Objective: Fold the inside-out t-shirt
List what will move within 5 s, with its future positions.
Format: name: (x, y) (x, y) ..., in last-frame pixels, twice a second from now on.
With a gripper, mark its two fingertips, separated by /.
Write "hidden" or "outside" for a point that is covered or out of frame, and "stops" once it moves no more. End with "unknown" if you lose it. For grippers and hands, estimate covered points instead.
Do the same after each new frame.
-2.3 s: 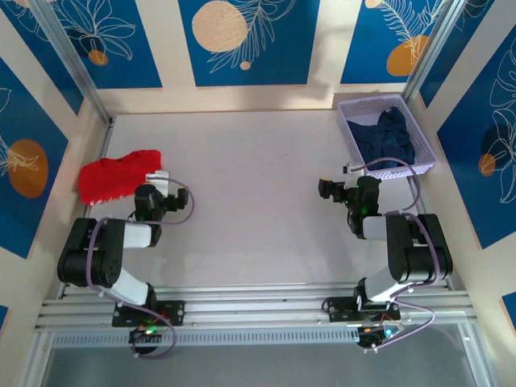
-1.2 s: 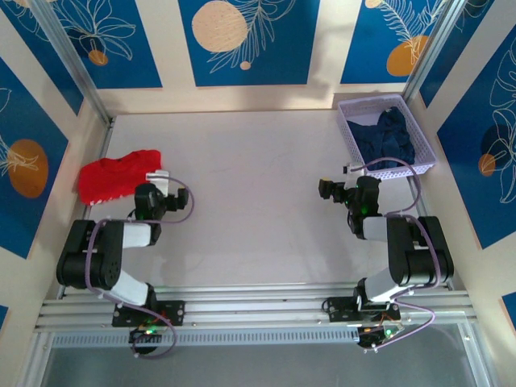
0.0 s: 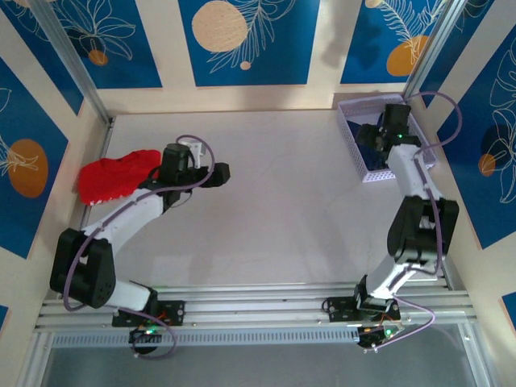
navy blue t-shirt: (384, 141) (384, 141) (383, 140) (331, 139) (279, 142) (240, 179) (251, 186) (256, 190) (256, 190) (256, 189) (254, 183)
robot's left gripper: (204, 171)/(227, 170) (211, 175)/(235, 175) (208, 180)/(232, 180) (194, 174)/(220, 173) (160, 182)/(188, 177) (152, 187)/(179, 180) (205, 225)/(227, 228) (222, 229)/(236, 233) (208, 220)/(226, 225) (201, 219)/(219, 224) (193, 213)/(213, 217)
robot's right gripper: (365, 136)/(391, 146) (374, 151)/(395, 159) (376, 150)/(376, 150) (352, 76)/(353, 76) (271, 106)/(271, 106) (257, 139)/(263, 139) (270, 197)/(290, 193) (272, 223)/(287, 222) (260, 238)/(271, 235) (263, 232)/(263, 232) (257, 201)/(258, 201)

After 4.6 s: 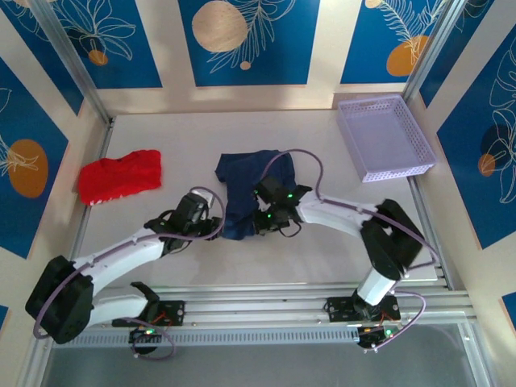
navy blue t-shirt: (256, 189) (253, 181) (264, 167) (261, 177) (262, 173) (262, 173) (263, 173) (263, 169) (253, 149) (243, 123) (237, 88)
robot's left gripper: (199, 218)/(218, 223) (193, 213)/(213, 216) (207, 207)/(226, 213) (230, 216)/(246, 226) (220, 207)/(238, 216) (228, 205)/(242, 210) (237, 205)/(241, 207) (228, 196)/(228, 196) (174, 101)/(174, 101) (134, 74)/(134, 74) (159, 43)/(159, 43)
robot's right gripper: (260, 227)/(260, 227) (258, 194)/(258, 194) (264, 102)/(265, 102) (269, 93)/(269, 93) (272, 93)/(272, 93) (272, 93)/(272, 93) (273, 92)/(273, 92) (283, 94)/(283, 94) (318, 72)/(318, 72) (371, 74)/(371, 74) (349, 39)/(349, 39)

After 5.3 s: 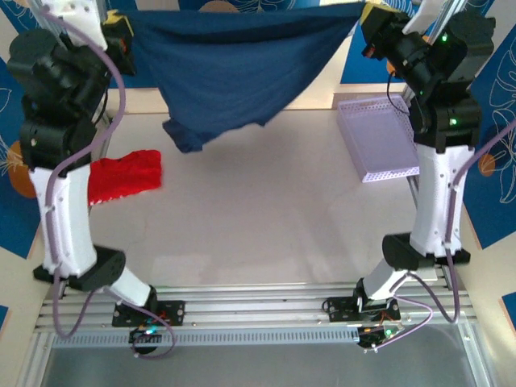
navy blue t-shirt: (234, 66) (250, 158) (257, 176) (260, 184) (260, 184) (260, 184) (260, 183) (260, 183) (260, 182) stops
robot's left gripper: (121, 15)/(121, 15) (224, 214)/(224, 214) (232, 246)/(245, 254) (283, 236)/(292, 251) (279, 232)/(284, 244) (278, 229)/(284, 239) (278, 230)/(283, 238) (279, 227)/(283, 232) (278, 214)/(278, 214) (276, 203)/(276, 203) (279, 193)/(279, 193)
robot's right gripper: (369, 7)/(369, 7) (344, 168)/(344, 168) (342, 191)/(353, 197) (339, 187)/(353, 195) (337, 186)/(350, 194) (336, 186)/(350, 193) (335, 186)/(348, 193) (323, 190)/(337, 195) (300, 213)/(318, 214) (272, 231)/(283, 226) (267, 220)/(276, 214)

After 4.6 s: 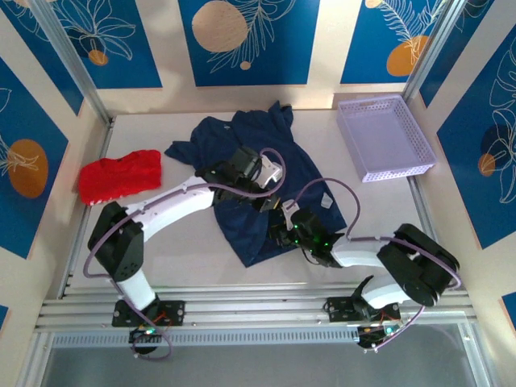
robot's left gripper: (277, 201)/(277, 201) (280, 193)/(280, 193) (275, 188)/(275, 188) (271, 188)/(271, 188) (280, 174)/(280, 174) (283, 169)/(283, 169) (287, 179)/(287, 179) (293, 170)/(293, 170) (263, 142)/(263, 142) (182, 129)/(182, 129) (217, 156)/(217, 156)
robot's right gripper: (272, 227)/(282, 223) (265, 217)/(274, 211) (268, 203)/(278, 198) (264, 203)/(275, 195) (252, 203)/(265, 194) (249, 199)/(262, 188) (249, 183)/(264, 174) (249, 185)/(266, 177) (263, 186)/(265, 185) (271, 182)/(271, 182) (253, 151)/(254, 151)

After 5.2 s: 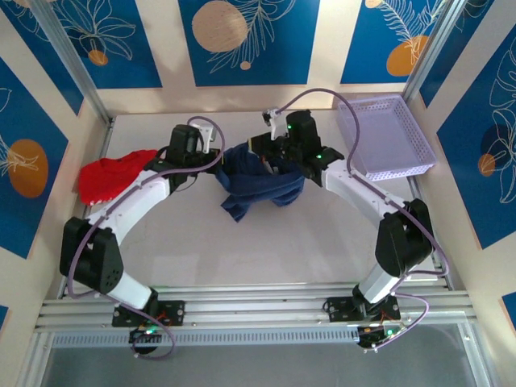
navy blue t-shirt: (260, 179) (268, 174) (264, 179) (260, 184) (261, 189) (261, 194) (264, 196) (265, 194) (269, 187) (272, 196) (272, 197)
robot's left gripper: (219, 157)/(219, 157) (211, 196)/(213, 195) (217, 170)/(232, 170) (238, 155)/(247, 155) (222, 154)/(223, 154) (207, 187)/(220, 185) (247, 174)/(263, 181) (259, 171)/(259, 171) (221, 140)/(221, 140) (226, 178)/(242, 183) (252, 199)/(263, 205)
robot's right gripper: (251, 140)/(251, 140) (270, 118)/(271, 117) (264, 122)/(265, 122) (263, 126)/(263, 126) (279, 106)/(279, 106) (287, 176)/(287, 176) (295, 198)/(295, 198) (306, 178)/(306, 178) (311, 187)/(312, 187) (316, 191)/(316, 191) (317, 190)/(317, 190)

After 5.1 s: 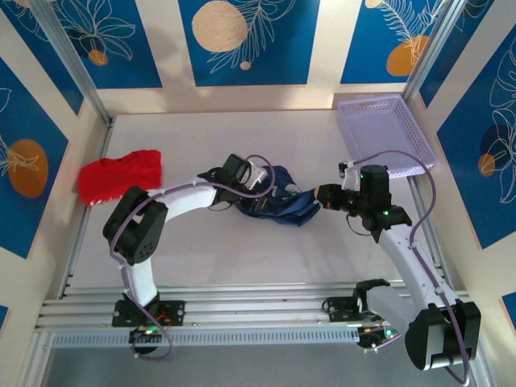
navy blue t-shirt: (272, 197) (274, 193) (270, 182) (260, 175) (255, 187) (255, 194) (256, 195) (270, 187) (288, 178) (286, 198) (282, 200)
robot's left gripper: (255, 197)/(263, 202) (251, 178)/(252, 178) (222, 136)/(222, 136) (215, 85)/(215, 85) (224, 163)/(224, 163) (218, 179)/(218, 179) (218, 179)/(218, 179) (233, 168)/(233, 168) (250, 152)/(250, 152) (219, 209)/(221, 209) (224, 208)/(241, 215)
robot's right gripper: (317, 190)/(317, 190) (324, 180)/(324, 181) (328, 173)/(328, 173) (313, 136)/(313, 136) (280, 209)/(290, 207) (251, 198)/(262, 194) (255, 190)/(256, 189) (299, 133)/(299, 133) (302, 83)/(303, 83) (268, 182)/(279, 180) (282, 215)/(294, 212)

